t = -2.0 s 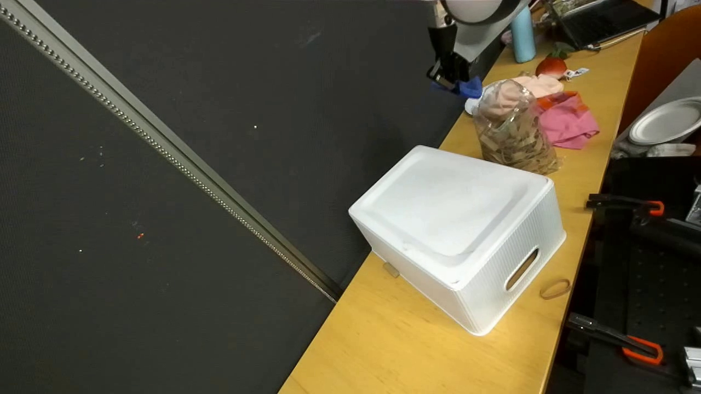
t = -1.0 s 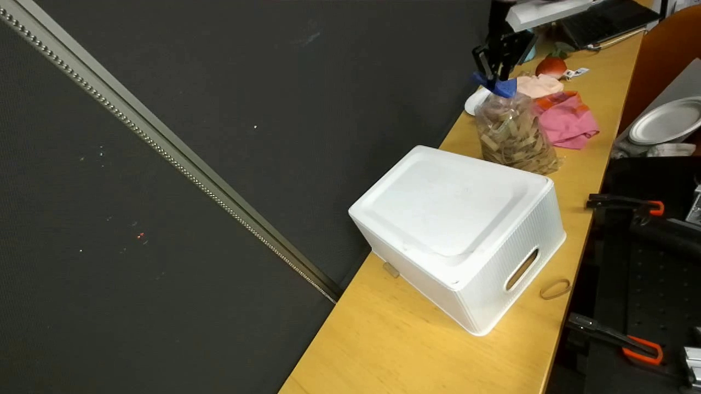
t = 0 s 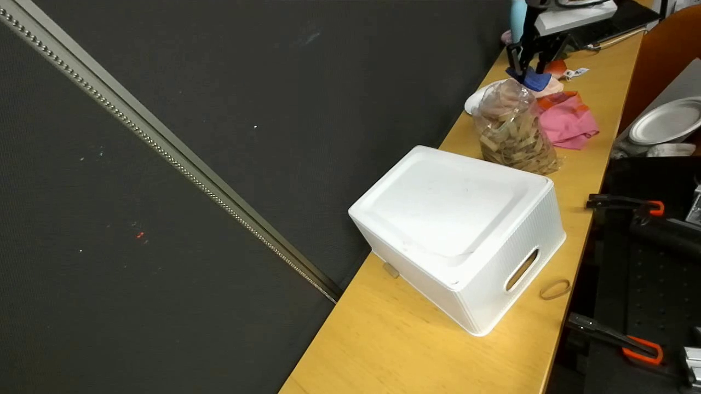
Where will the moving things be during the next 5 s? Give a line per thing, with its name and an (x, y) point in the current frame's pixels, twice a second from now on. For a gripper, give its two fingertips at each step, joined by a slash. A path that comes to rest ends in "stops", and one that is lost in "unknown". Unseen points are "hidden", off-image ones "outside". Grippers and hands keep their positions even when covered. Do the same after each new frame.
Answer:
blue cloth: (531, 80) (531, 95) (530, 108) stops
gripper: (538, 77)/(523, 82) (543, 74)/(510, 83) (509, 59)/(475, 71) (444, 74)/(412, 90) (415, 133)/(385, 152) (427, 180)/(400, 203) (446, 191)/(431, 206) (447, 220)/(446, 220) (447, 222)/(447, 222) (450, 221)/(449, 221) (460, 207)/(460, 207)

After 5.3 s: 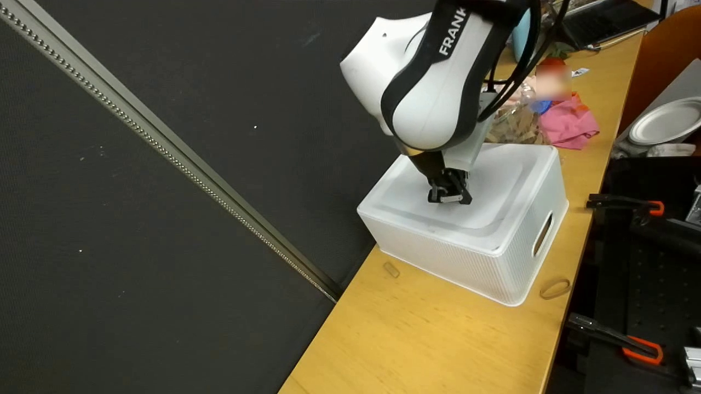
white plastic bin: (466, 217) (466, 217) (466, 217) (467, 218) (468, 228) (467, 238) (464, 244) (461, 246) (453, 252) (448, 261) (443, 268)
tan rubber band: (391, 269) (391, 269) (391, 269) (391, 269) (391, 269) (388, 271) (384, 274) (382, 276) (376, 284) (373, 298) (371, 309)
gripper: (466, 200)/(466, 200) (462, 193)/(462, 194) (448, 176)/(447, 176) (452, 175)/(452, 175) (454, 185)/(454, 185) (448, 198)/(448, 198) (437, 194)/(437, 195) (410, 200)/(410, 200) (392, 213)/(392, 214) (385, 228)/(385, 228) (382, 238)/(381, 238)

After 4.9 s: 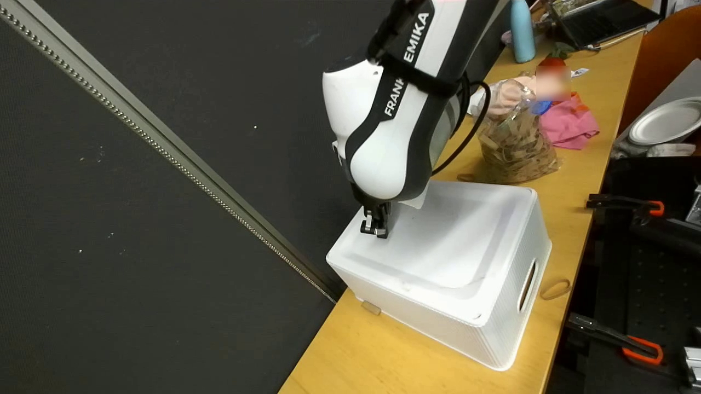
gripper: (382, 235)/(382, 236) (380, 244)/(380, 244) (379, 246)/(379, 246) (371, 224)/(371, 226) (404, 138)/(394, 157) (466, 97)/(444, 132) (518, 83)/(492, 118) (505, 99)/(482, 130) (510, 126)/(493, 155) (527, 123)/(512, 149) (523, 134)/(518, 143)

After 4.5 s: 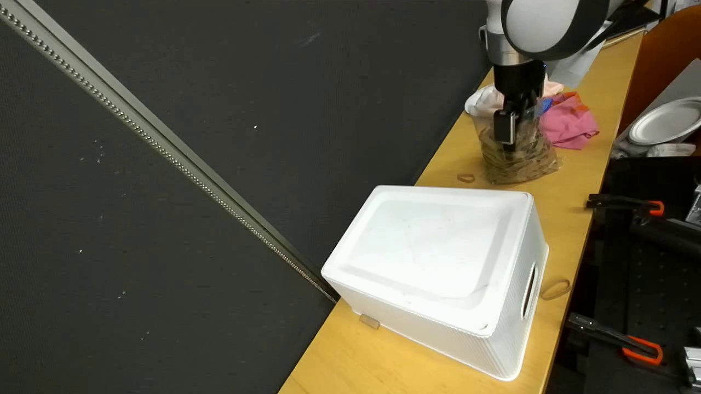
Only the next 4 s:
clear bag of rubber bands: (515, 139) (515, 139) (515, 139) (512, 142) (508, 156) (497, 161) (480, 167) stops
gripper: (527, 122)/(511, 149) (524, 133)/(517, 144) (520, 137)/(520, 137) (505, 133)/(505, 133) (483, 140)/(483, 141) (467, 157)/(466, 157) (445, 174)/(445, 174) (447, 177)/(445, 183) (449, 156)/(438, 180)

